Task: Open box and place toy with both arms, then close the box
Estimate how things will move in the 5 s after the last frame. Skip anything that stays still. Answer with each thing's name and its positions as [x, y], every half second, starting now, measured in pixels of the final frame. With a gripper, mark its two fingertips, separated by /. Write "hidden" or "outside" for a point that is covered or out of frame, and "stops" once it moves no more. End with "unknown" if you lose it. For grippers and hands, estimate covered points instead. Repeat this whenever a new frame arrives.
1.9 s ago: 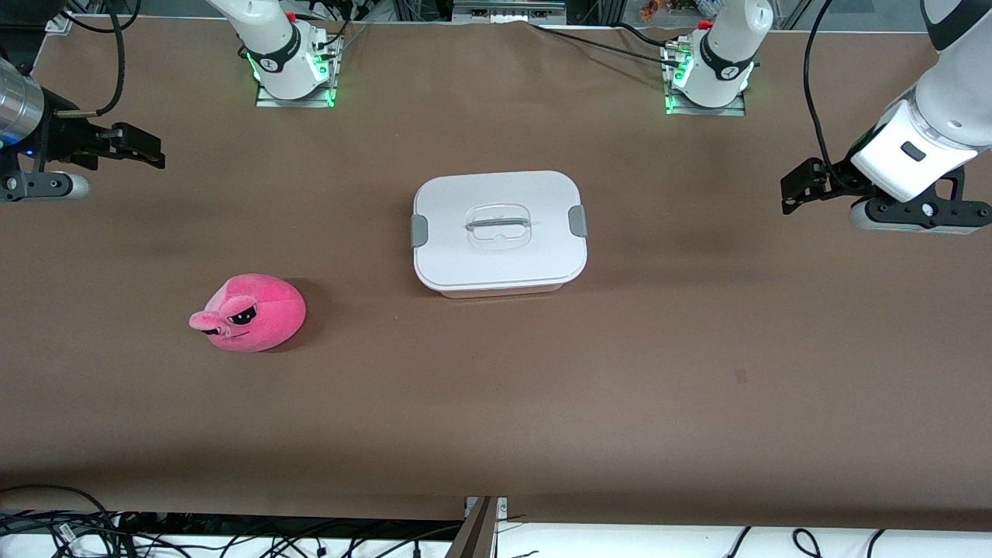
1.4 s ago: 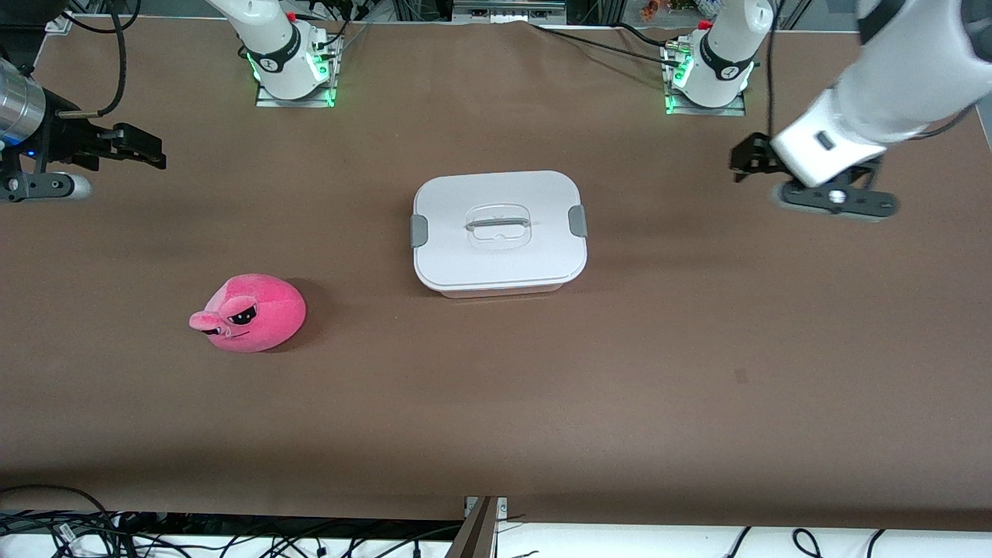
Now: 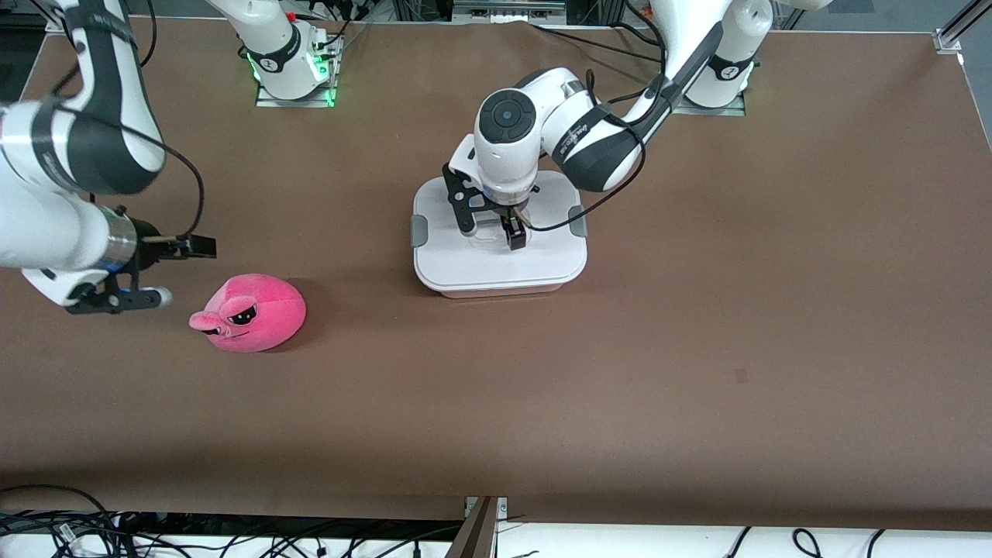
white box lid with handle: [499, 229] [498, 228] [496, 227] [525, 209] [644, 217] [768, 232] [789, 236] [791, 237] [792, 237] [792, 237] [783, 237]
pink plush toy: [251, 313] [251, 313] [251, 313] [255, 314] [268, 317] [300, 295] [375, 263] [417, 246] [438, 239] [470, 230] [507, 237]
robot's left gripper: [500, 202]/[513, 242] [507, 216]/[511, 227] [507, 216]/[508, 219] [517, 188]/[518, 191] [657, 188]/[659, 192] [798, 221]/[800, 225] [811, 225]/[812, 229] stops
robot's right gripper: [158, 256]/[211, 252] [198, 290]/[243, 277] [204, 307]/[248, 292] [217, 314]/[247, 304] [246, 313]/[250, 311] [271, 292]/[275, 290] [367, 250]/[370, 246] [421, 224]/[423, 220] [440, 223]/[441, 220] [480, 204]/[491, 188] [414, 204]/[460, 178]

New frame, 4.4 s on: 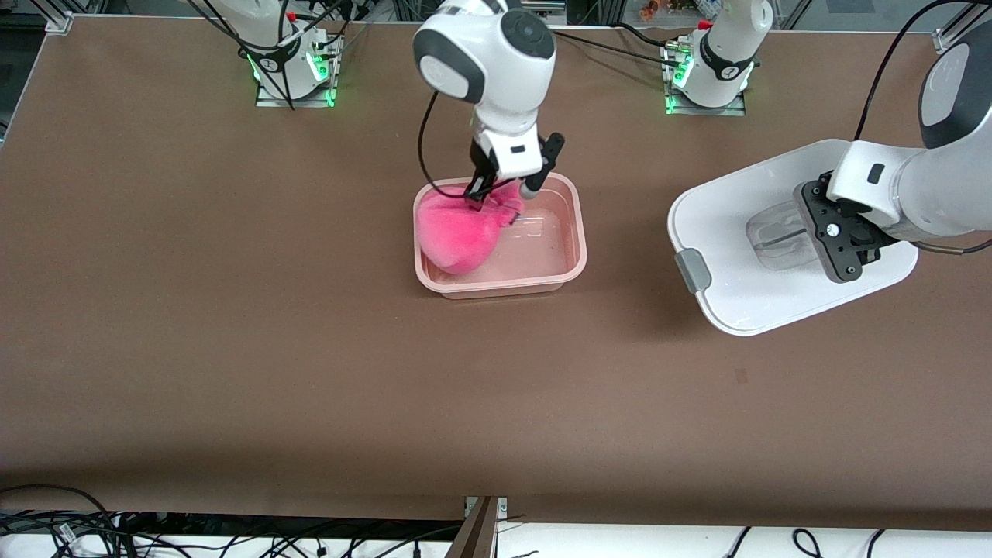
white box lid with handle: [792, 237] [791, 237] [713, 236] [632, 237] [552, 238] [505, 235] stops
pink plush toy: [465, 229] [507, 237] [507, 237] hidden hidden hidden hidden hidden hidden hidden hidden
robot's left gripper: [814, 225]/[816, 229] [814, 225]/[816, 229] [731, 227]/[732, 231] [602, 226]/[602, 230] [524, 231]/[524, 235] [518, 229]/[518, 233] [511, 223]/[511, 226] [509, 221]/[509, 224] [510, 223]/[511, 227] [522, 216]/[527, 242] [639, 202]/[672, 250]
robot's right gripper: [475, 209]/[483, 194] [434, 197]/[477, 170] [264, 251]/[323, 241] [142, 231]/[204, 232] [89, 195]/[151, 194] [90, 174]/[150, 174] [96, 180]/[155, 180] stops

